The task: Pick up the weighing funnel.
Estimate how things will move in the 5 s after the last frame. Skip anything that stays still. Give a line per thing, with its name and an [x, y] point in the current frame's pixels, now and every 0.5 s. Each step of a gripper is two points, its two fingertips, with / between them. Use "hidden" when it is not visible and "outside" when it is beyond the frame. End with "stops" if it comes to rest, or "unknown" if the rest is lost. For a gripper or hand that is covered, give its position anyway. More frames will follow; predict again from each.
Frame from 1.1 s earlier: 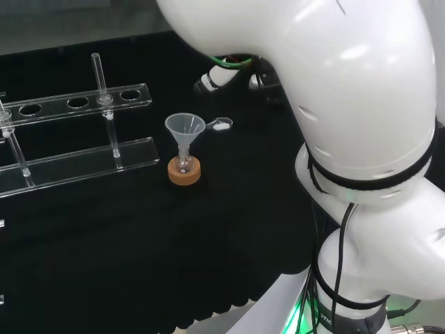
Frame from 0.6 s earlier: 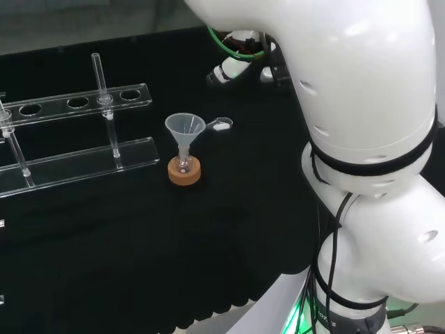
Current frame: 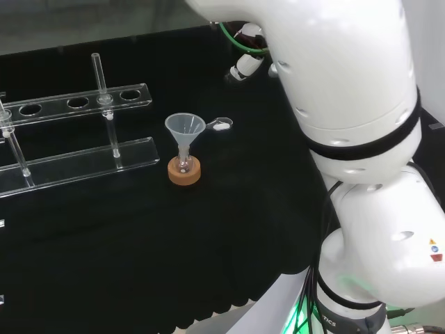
robot gripper: [229, 79]/[282, 83] [224, 91]/[274, 95] [218, 102]/[266, 107] [217, 111]/[262, 116] [216, 120]/[258, 125] [214, 123]/[255, 127] [213, 127]/[252, 129] [212, 130]/[249, 130] [215, 130]/[244, 128] [217, 130]/[238, 124] [219, 132]/[233, 123]

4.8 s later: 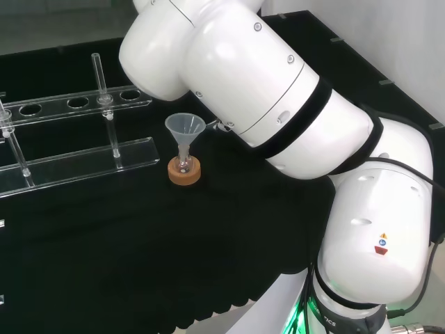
robot gripper: [218, 131]/[234, 122] [219, 133]/[231, 123] [219, 133]/[228, 122] [219, 133]/[225, 121] [218, 132]/[224, 120] [218, 132]/[224, 120] [219, 131]/[225, 120] [229, 125]/[234, 115] [242, 120]/[248, 110] [259, 116]/[265, 106] [273, 114]/[278, 104]

